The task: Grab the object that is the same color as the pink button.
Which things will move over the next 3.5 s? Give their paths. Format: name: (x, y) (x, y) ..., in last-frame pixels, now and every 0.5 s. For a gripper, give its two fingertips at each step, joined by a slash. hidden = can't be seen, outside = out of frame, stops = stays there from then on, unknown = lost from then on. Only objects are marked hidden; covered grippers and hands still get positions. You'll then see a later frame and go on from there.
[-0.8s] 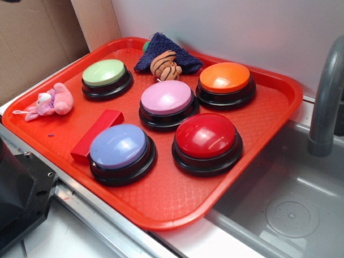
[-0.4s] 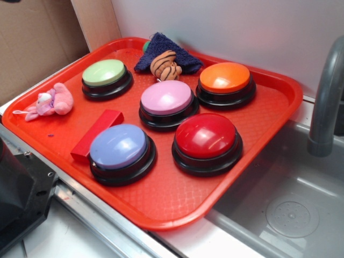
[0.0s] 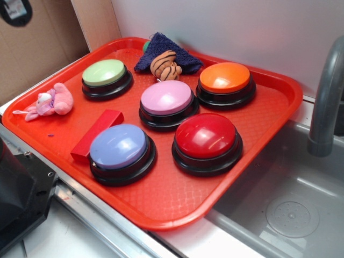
pink plush bunny: (52, 103) (52, 103) (52, 103) (54, 101) (50, 103) (46, 106) (41, 97) (52, 83)
robot's right gripper: (10, 10)/(28, 22) (37, 37)/(46, 55) (51, 61)/(56, 82) (58, 86)/(59, 106) (60, 98)/(60, 117) (57, 104)/(60, 115) (53, 100)/(58, 109) (67, 79)/(76, 85)

